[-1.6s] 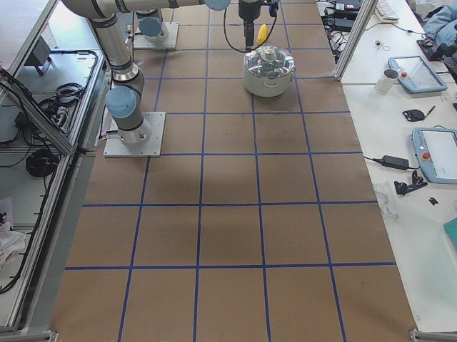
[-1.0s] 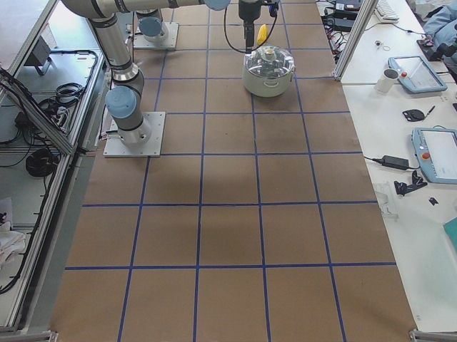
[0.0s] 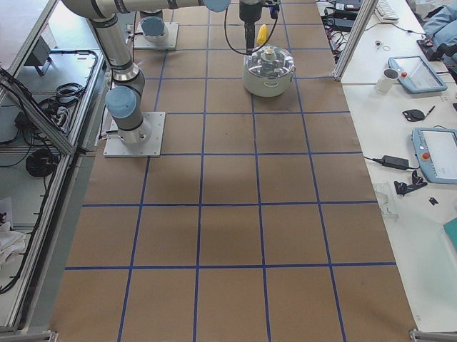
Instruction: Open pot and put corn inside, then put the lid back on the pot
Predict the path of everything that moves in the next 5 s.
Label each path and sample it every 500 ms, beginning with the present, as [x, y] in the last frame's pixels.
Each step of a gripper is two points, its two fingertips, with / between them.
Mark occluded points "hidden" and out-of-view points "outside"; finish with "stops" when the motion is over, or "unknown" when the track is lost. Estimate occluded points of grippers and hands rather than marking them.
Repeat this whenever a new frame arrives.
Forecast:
glass pot lid: [269, 61] [269, 61] [269, 61] [269, 61] [269, 61] [269, 60] [269, 56] [268, 53] [261, 52] [252, 52] [246, 53]
robot's left gripper: outside outside/[257, 6] [272, 11]/[259, 15] [273, 23]/[259, 25] [271, 31]/[258, 32] [270, 34]/[256, 35] [268, 35]/[256, 35] [266, 28]/[259, 28] [264, 18]/[259, 19] [264, 25]/[259, 26] [269, 30]/[263, 31]
robot's right gripper: [249, 43]/[250, 56] [255, 48]/[256, 62] [273, 47]/[275, 60] [276, 42]/[278, 54] [273, 48]/[274, 60] [271, 51]/[272, 61] [272, 54]/[272, 60] [271, 45]/[271, 51] [262, 42]/[262, 49] [250, 42]/[251, 49] [249, 43]/[250, 50]

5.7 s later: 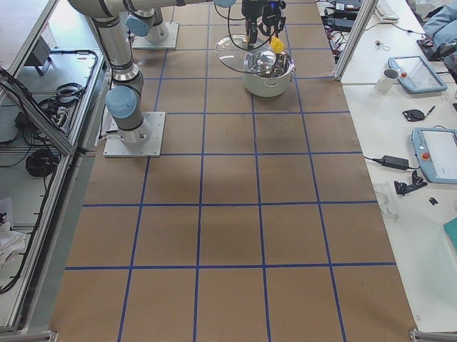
glass pot lid: [246, 53] [246, 53] [246, 53] [246, 53] [246, 53] [247, 53] [250, 53] [259, 52] [267, 52] [267, 55] [268, 58]
yellow corn cob: [275, 43] [274, 50] [273, 57] [272, 63] [271, 66] [270, 68] stops
robot's left gripper: [276, 43]/[271, 44] [275, 52]/[270, 53] [273, 55]/[268, 57] [273, 60]/[268, 61] [276, 54]/[265, 58] [272, 40]/[257, 46] [263, 15]/[253, 23] outside/[254, 1] outside outside outside/[247, 2]
robot's right gripper: [249, 43]/[250, 50] [249, 43]/[250, 50] [249, 43]/[250, 50] [249, 43]/[250, 50] [249, 43]/[250, 50] [249, 43]/[250, 50] [252, 43]/[254, 50] [264, 42]/[265, 49] [270, 46]/[271, 52] [270, 52]/[271, 59] [270, 52]/[271, 59]

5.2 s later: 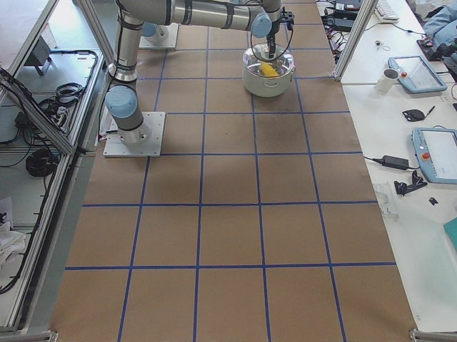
robot's right gripper: [271, 52]/[272, 59] [270, 52]/[271, 59] [270, 53]/[271, 60] [271, 53]/[272, 60] [272, 53]/[273, 60] [270, 55]/[272, 61] [271, 46]/[273, 59] [265, 37]/[266, 51] [253, 38]/[253, 52] stops

